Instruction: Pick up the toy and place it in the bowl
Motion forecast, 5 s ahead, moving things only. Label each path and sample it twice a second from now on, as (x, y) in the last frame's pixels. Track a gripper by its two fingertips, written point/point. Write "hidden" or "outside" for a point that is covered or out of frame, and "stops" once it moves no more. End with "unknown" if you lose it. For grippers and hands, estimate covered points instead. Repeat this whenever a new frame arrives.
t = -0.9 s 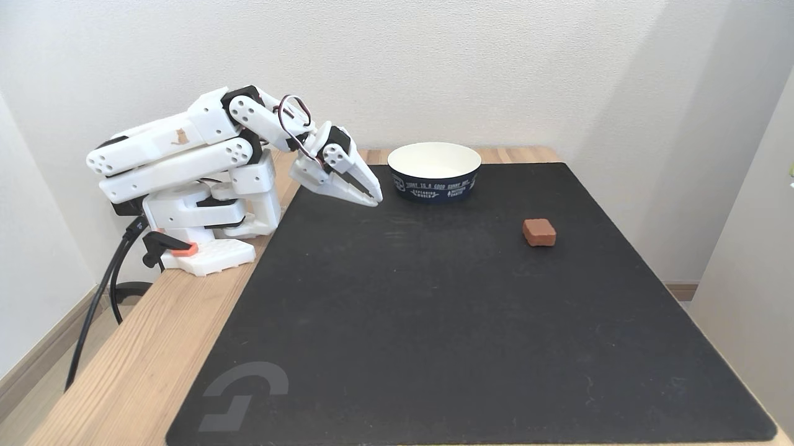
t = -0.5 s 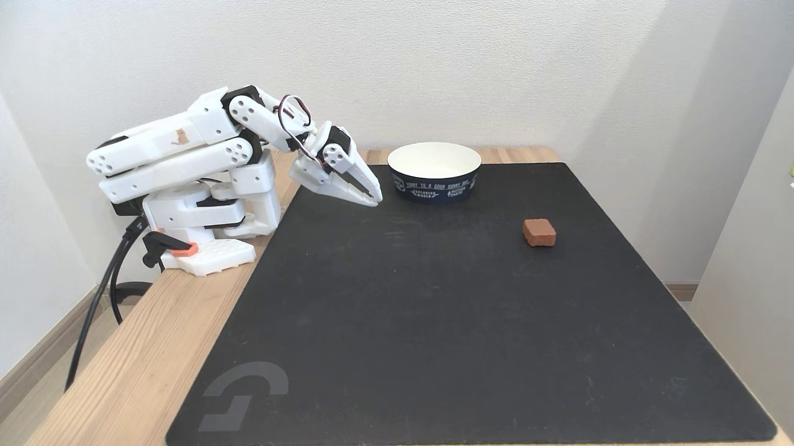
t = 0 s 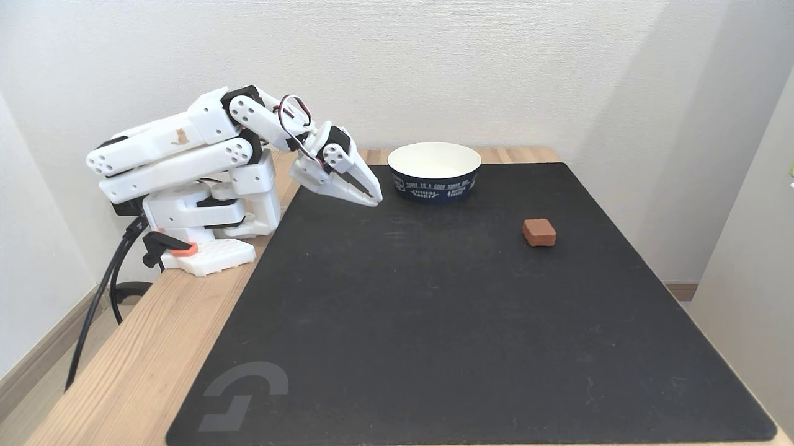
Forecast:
small brown toy block: (538, 232) (538, 232) (538, 232) (538, 232) (538, 232) (538, 232) (538, 232) (538, 232) (530, 231) (528, 229) (514, 164)
white robot gripper: (376, 204)/(381, 199) (376, 204)/(381, 199) (376, 209)/(412, 172) (397, 186)/(453, 166) (469, 191)/(531, 180) (511, 233)/(578, 216) (520, 228)/(579, 206) (514, 237)/(572, 218) (511, 240)/(555, 230) (516, 240)/(547, 233) (501, 175)/(532, 166)

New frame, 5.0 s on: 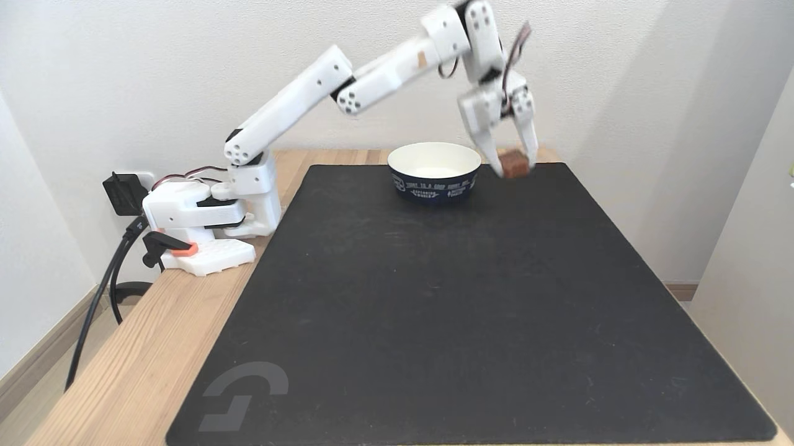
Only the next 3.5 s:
small brown toy block: (514, 164) (471, 95) (438, 166) (431, 176) stops
white robot gripper: (501, 175)/(532, 166) (460, 105)/(486, 97) (437, 163)/(465, 156) (479, 129)/(520, 109) (421, 167)/(444, 153) (390, 193)/(405, 182) (386, 201)/(401, 190) (386, 204)/(401, 193)

